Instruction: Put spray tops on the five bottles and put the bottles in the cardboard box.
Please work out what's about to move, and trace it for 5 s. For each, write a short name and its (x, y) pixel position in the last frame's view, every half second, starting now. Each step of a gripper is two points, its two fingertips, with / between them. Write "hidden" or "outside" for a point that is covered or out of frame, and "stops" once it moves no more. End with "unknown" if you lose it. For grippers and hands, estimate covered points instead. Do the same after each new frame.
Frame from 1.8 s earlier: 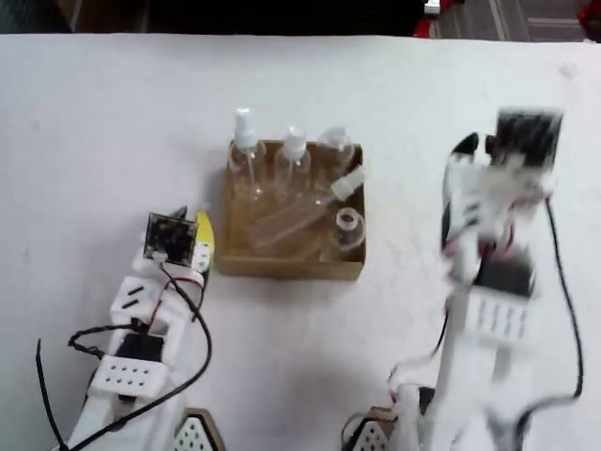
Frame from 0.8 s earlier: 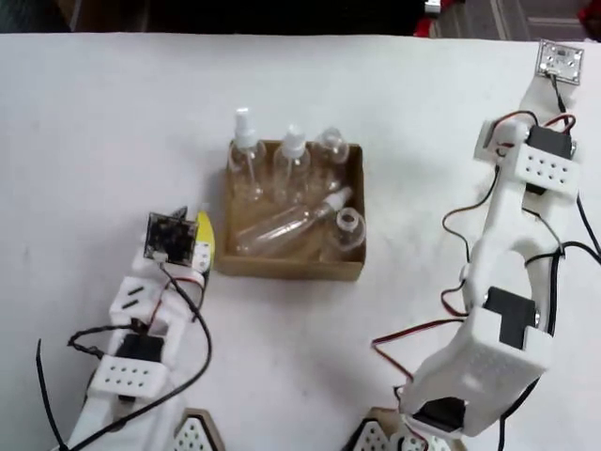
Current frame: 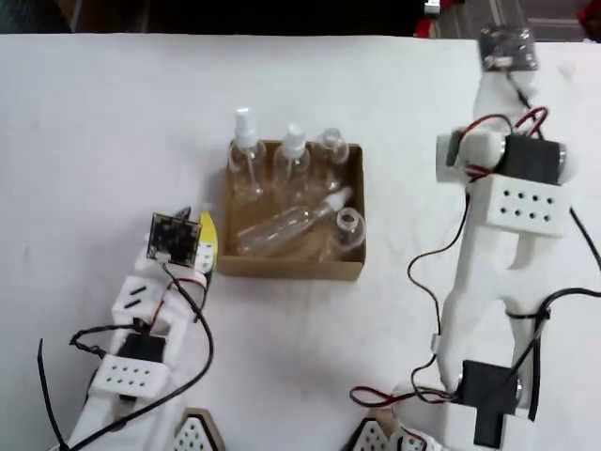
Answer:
left gripper: (190, 207)/(205, 210) (180, 218)/(233, 227) (183, 207)/(218, 218) (224, 205)/(247, 224) (264, 202)/(276, 229) (277, 205)/(289, 238) (282, 209)/(297, 247) (287, 212)/(304, 253) (287, 213)/(301, 243) (287, 214)/(299, 237) (286, 213)/(300, 247)
right gripper: (467, 176)/(502, 179) (450, 197)/(488, 197) (451, 195)/(491, 200) (437, 212)/(477, 216) (423, 229)/(463, 232) (417, 232)/(457, 234) (415, 233)/(454, 233) stops

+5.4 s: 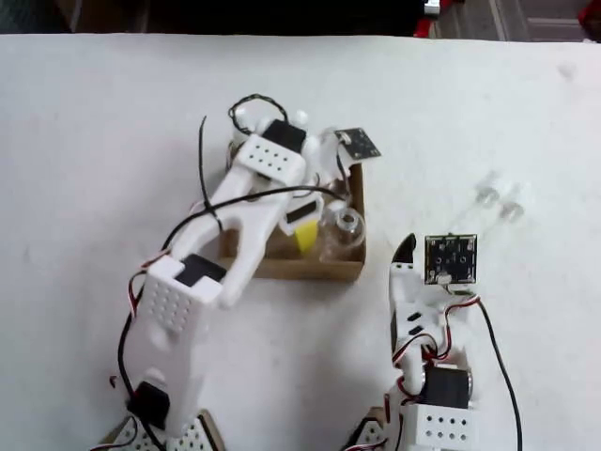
clear bottle with white spray top: (292, 216) (292, 213) (293, 210) (296, 206) (303, 200) (311, 193) (340, 187) (371, 184) (419, 160) (484, 122) hidden
clear bottle with short white top: (294, 157) hidden hidden hidden hidden hidden hidden hidden hidden (285, 169) (285, 169)
left gripper: (286, 211)/(304, 252) (288, 210)/(304, 246) (290, 208)/(303, 240) (293, 205)/(305, 233) (299, 199)/(310, 227) (304, 194)/(315, 221) (330, 191)/(341, 217) (355, 145)/(371, 162) (306, 120)/(321, 130) (213, 130)/(223, 137) (178, 154)/(186, 160)
right gripper: (412, 233)/(451, 232) (412, 233)/(451, 232) (412, 233)/(451, 232) (412, 233)/(451, 232) (412, 233)/(451, 232) (412, 233)/(451, 232) (412, 233)/(451, 232) (412, 233)/(451, 232) (410, 231)/(448, 229) (405, 227)/(444, 224) (405, 225)/(443, 222)

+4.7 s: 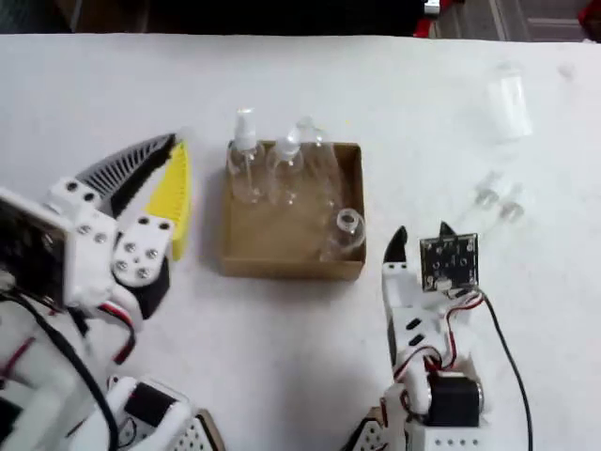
clear uncapped bottle: (321, 169) (325, 179) stops
left gripper: (176, 133)/(184, 140) (180, 168)/(188, 174) (182, 182)/(190, 187) (182, 182)/(190, 187) (182, 183)/(190, 188) (177, 216)/(184, 220) (173, 245)/(184, 249) (185, 270)/(196, 273) (191, 278)/(202, 282) stops
right gripper: (404, 225)/(442, 222) (405, 225)/(444, 222) (406, 225)/(447, 223) (407, 225)/(447, 223) (407, 225)/(447, 223) (405, 229)/(444, 226) (393, 268)/(433, 263) (380, 303)/(422, 299) (378, 310)/(420, 305) stops

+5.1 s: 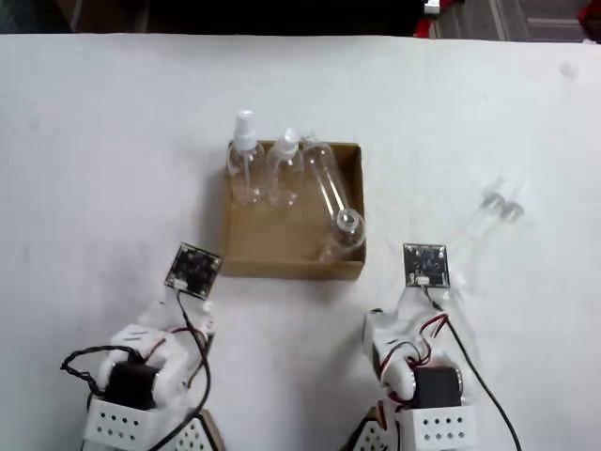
white spray top with tube: (489, 203) (489, 203) (489, 203) (489, 203) (489, 203) (489, 203) (488, 201) (482, 191) (472, 178) (462, 164) (462, 164)
white spray top with tube: (508, 212) (508, 212) (508, 212) (508, 212) (508, 212) (508, 212) (507, 212) (503, 208) (501, 205) stops

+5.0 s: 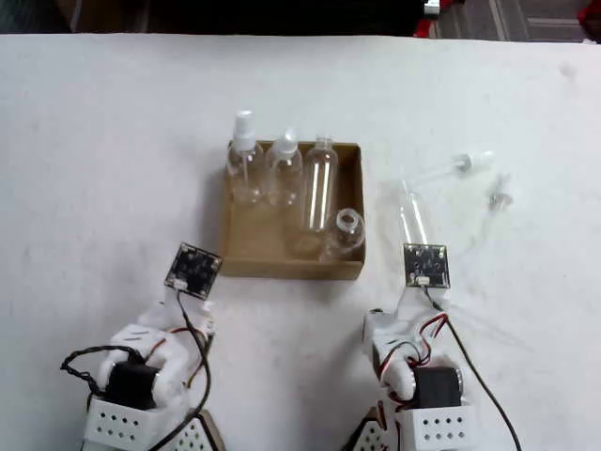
left gripper: (191, 278)/(202, 282) (191, 278)/(202, 282) (191, 278)/(202, 282) (191, 278)/(202, 282) (191, 278)/(202, 282) (191, 278)/(202, 282) (191, 278)/(202, 282) (194, 263)/(204, 266) (194, 220)/(203, 223) (192, 194)/(200, 198) (200, 203)/(210, 208)
right gripper: (378, 310)/(421, 305) (378, 310)/(421, 305) (378, 310)/(421, 305) (378, 310)/(421, 305) (378, 310)/(421, 305) (378, 310)/(421, 305) (378, 310)/(421, 305) (381, 284)/(424, 280) (405, 235)/(447, 232) (425, 203)/(464, 202) (402, 164)/(441, 158)

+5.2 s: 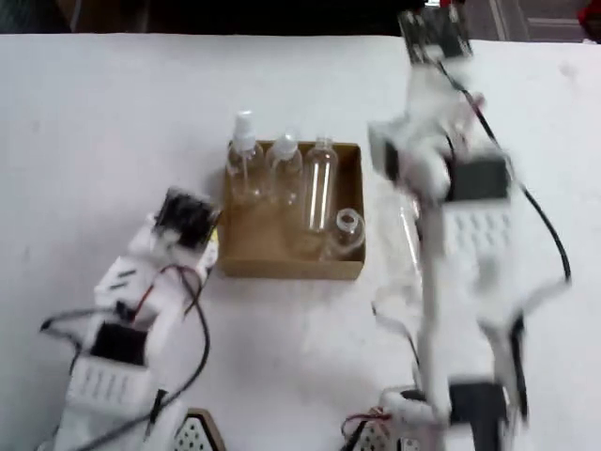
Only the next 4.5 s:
clear uncapped bottle: (319, 187) (319, 187) (319, 187) (319, 188) (318, 186) (320, 169) (328, 146) (335, 146) (341, 146) (346, 146)
left gripper: (204, 207)/(214, 212) (207, 212)/(216, 218) (194, 200)/(202, 204) (192, 197)/(199, 201) (192, 197)/(199, 201) (193, 198)/(201, 202) (197, 199)/(203, 203) stops
right gripper: (393, 148)/(432, 141) (338, 130)/(374, 124) (318, 143)/(352, 137) (314, 147)/(342, 142) (314, 147)/(335, 143) (318, 131)/(336, 129) (329, 112)/(348, 110) (340, 112)/(360, 109) (351, 111)/(372, 109) (358, 111)/(378, 109)

